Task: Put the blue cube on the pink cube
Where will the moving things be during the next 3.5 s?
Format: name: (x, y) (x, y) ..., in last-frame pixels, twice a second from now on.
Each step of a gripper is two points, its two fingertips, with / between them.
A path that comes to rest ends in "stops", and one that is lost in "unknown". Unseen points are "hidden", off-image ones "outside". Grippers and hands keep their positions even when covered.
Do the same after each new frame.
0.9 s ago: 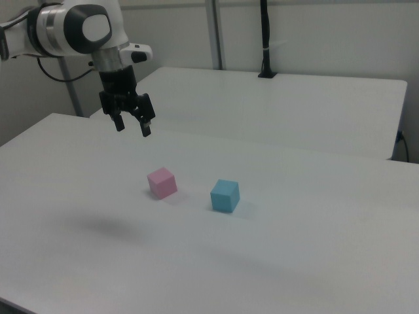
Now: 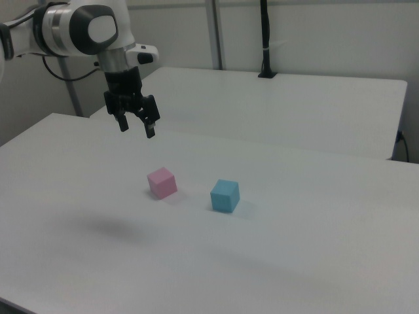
blue cube: (225, 196) (225, 196) (225, 196) (225, 196) (202, 186) (177, 175) (156, 166) (156, 166)
gripper: (152, 137)/(128, 131) (184, 146)/(157, 141) (230, 185)/(203, 179) (239, 197)/(213, 192) (229, 186)/(213, 183) (172, 159)/(158, 157) (169, 164)/(147, 161) (163, 145)/(139, 141)

